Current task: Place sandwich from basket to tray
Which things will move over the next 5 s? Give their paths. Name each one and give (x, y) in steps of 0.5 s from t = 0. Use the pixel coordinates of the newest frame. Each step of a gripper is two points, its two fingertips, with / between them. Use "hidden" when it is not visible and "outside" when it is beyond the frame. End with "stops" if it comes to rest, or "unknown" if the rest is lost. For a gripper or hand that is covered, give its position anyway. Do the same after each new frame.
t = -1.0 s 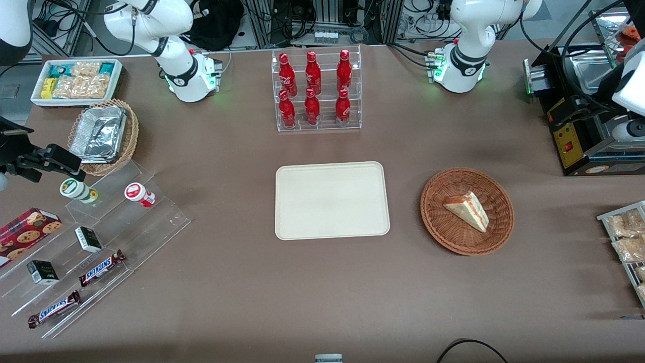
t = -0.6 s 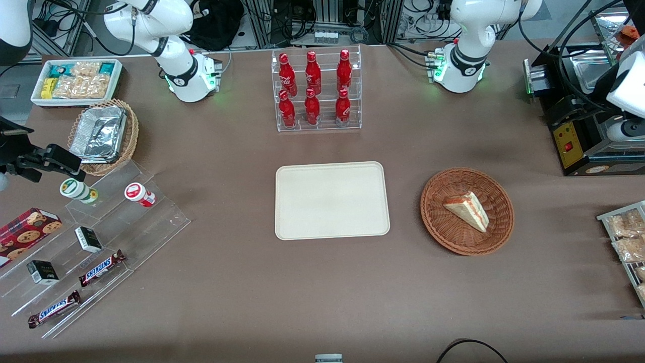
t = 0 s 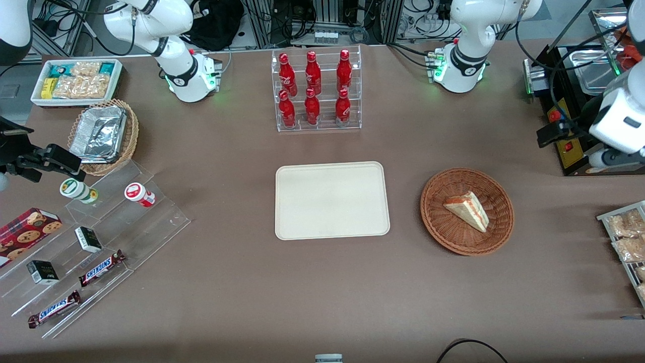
triangular sandwich: (468, 210) (468, 210) (468, 210) (468, 210) (468, 210) (468, 209) (472, 206) (476, 202) (440, 195) (394, 197) (352, 198)
gripper: (541, 144)/(583, 137) (522, 174)/(560, 167) (487, 194)/(515, 179) (477, 208)/(495, 187) (470, 212)/(485, 190) (462, 214)/(477, 193) (464, 210)/(470, 201) (475, 198)/(478, 193) (437, 179)/(442, 176) (392, 179)/(397, 177) (347, 185)/(352, 184)

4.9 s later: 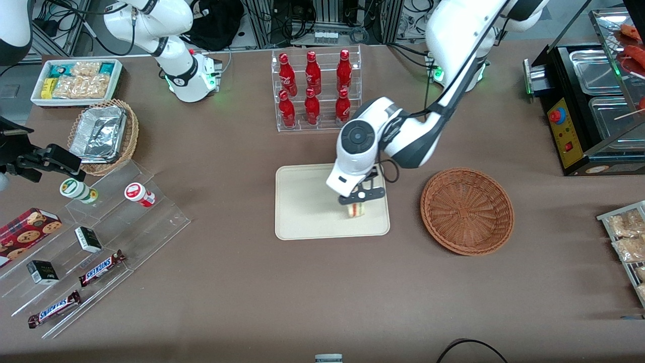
triangular sandwich: (355, 199) (336, 197) stops
gripper: (352, 184)/(357, 183) (334, 186)/(338, 185) (331, 188)/(341, 187) (323, 184)/(351, 181) (368, 166)/(399, 156) (463, 150)/(499, 138) (528, 142)/(567, 132) (545, 135)/(584, 125) (543, 138)/(583, 129) (545, 138)/(586, 130) (555, 134)/(600, 128)

